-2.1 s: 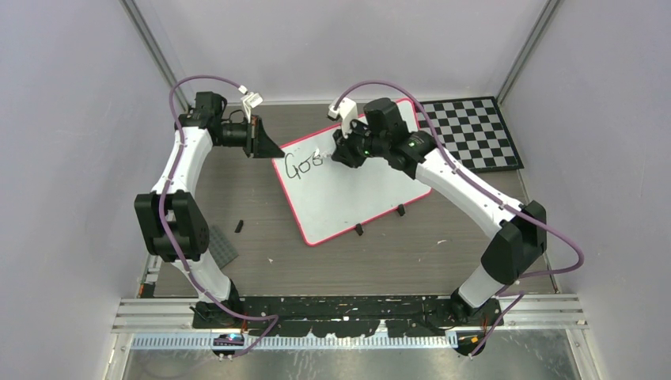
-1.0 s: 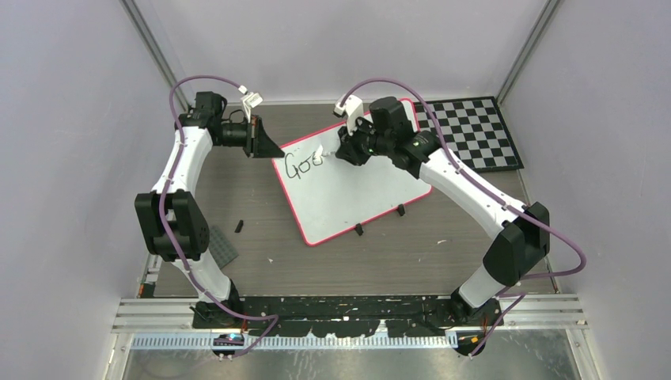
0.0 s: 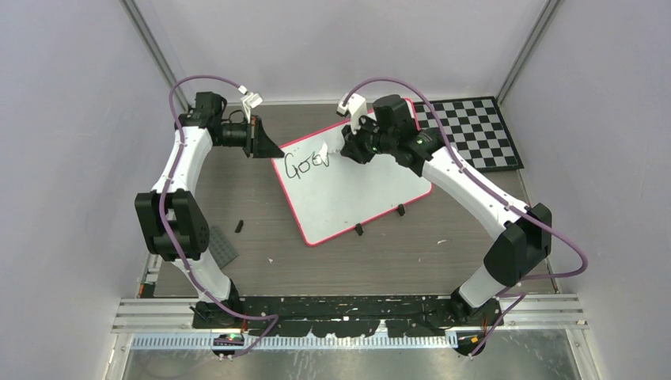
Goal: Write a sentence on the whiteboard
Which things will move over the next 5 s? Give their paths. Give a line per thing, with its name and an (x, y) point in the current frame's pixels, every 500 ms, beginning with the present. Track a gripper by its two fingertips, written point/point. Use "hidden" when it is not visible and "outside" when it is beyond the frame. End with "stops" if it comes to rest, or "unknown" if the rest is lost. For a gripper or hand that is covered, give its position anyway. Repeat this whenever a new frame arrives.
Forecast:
whiteboard marker: (340, 152) (338, 144) (343, 158) (348, 160) (353, 155) (357, 150) stops
robot's right gripper: (344, 151)/(345, 149) (341, 139)/(343, 137) (348, 158)/(349, 156) (350, 159)/(351, 157) (357, 153)/(358, 152) (362, 149)/(364, 147) (363, 150)/(365, 148) (357, 147)/(359, 145) (356, 147)/(358, 145) (361, 154)/(363, 152) (358, 142)/(360, 140)

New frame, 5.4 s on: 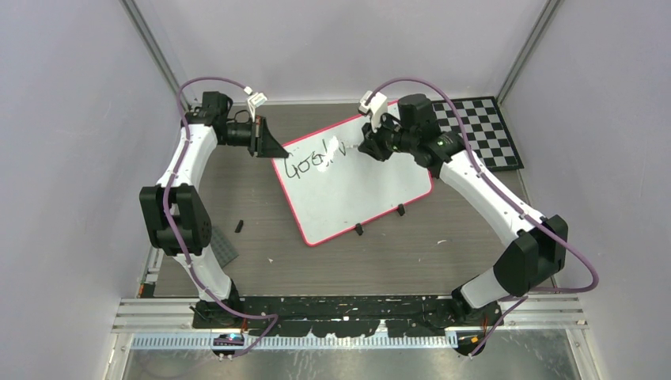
whiteboard marker: (358, 147) (359, 147) (361, 146) (362, 146) (363, 152) (360, 144) (358, 138) (360, 139) (367, 134) (372, 135) (366, 137)
robot's right gripper: (360, 147)/(361, 145) (361, 146)/(363, 144) (364, 143)/(366, 141) (364, 145)/(366, 143) (367, 152)/(368, 150) (365, 140)/(366, 138) (361, 138)/(363, 136) (363, 138)/(364, 136) (372, 135)/(374, 133) (376, 136)/(378, 135) (369, 142)/(371, 140)

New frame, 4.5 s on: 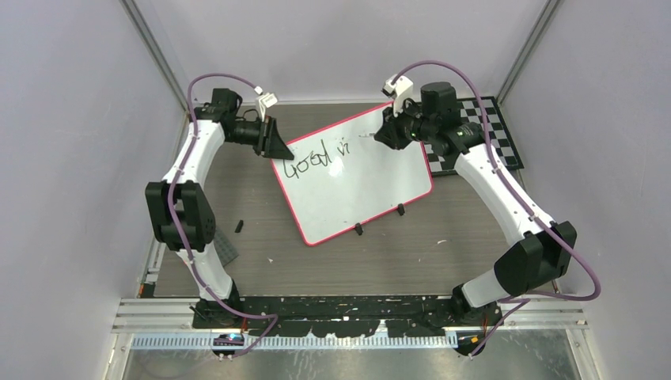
whiteboard marker: (372, 135) (366, 137) (362, 136) (362, 135) (363, 137) (363, 139) (364, 143) (364, 149) (366, 148) (371, 140) (372, 138)
robot's right gripper: (376, 136)/(378, 135) (369, 142)/(371, 140) (365, 135)/(367, 133) (367, 140)/(368, 138) (369, 148)/(371, 146) (368, 140)/(370, 138) (370, 140)/(372, 138) (368, 151)/(370, 149) (367, 151)/(369, 149) (376, 138)/(378, 136) (375, 139)/(377, 137)

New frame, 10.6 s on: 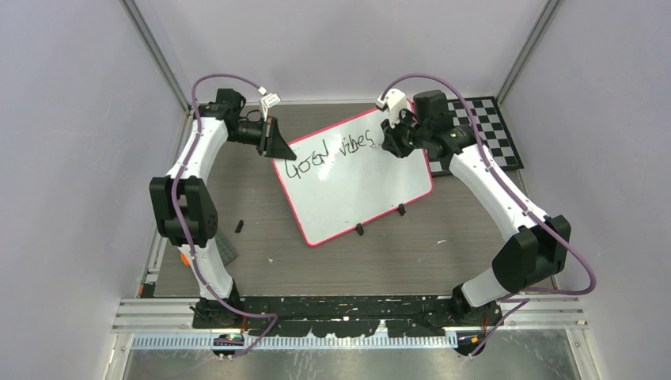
whiteboard marker: (382, 146) (383, 152) (363, 175) (353, 191) (342, 198) (332, 198) (322, 198) stops
robot's left gripper: (297, 156)/(297, 157) (294, 154)/(300, 158) (269, 159)/(280, 163) (270, 190)/(282, 192) (278, 185)/(289, 184) (286, 181)/(293, 181) (296, 181)/(298, 181) stops
robot's right gripper: (384, 146)/(386, 144) (385, 153)/(387, 151) (366, 175)/(368, 173) (354, 200)/(356, 197) (343, 200)/(344, 197) (327, 201)/(328, 198) (324, 199)/(326, 197) stops

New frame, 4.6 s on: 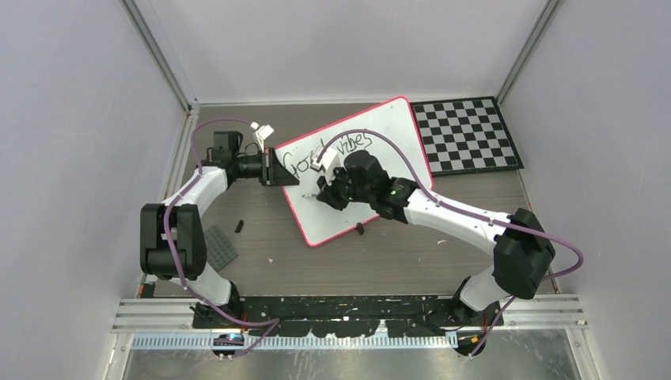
whiteboard marker: (317, 196) (318, 200) (323, 203) (320, 208) (322, 205) (324, 200) (327, 195) (325, 196) (322, 196) (325, 199) (329, 203)
robot's right gripper: (319, 196)/(320, 194) (321, 200)/(322, 197) (326, 202)/(328, 200) (324, 206)/(326, 204) (324, 205)/(325, 202) (331, 194)/(333, 192) (330, 195)/(332, 193) (327, 197)/(328, 195) (325, 195)/(327, 193) (331, 200)/(333, 198) (333, 200)/(334, 198)

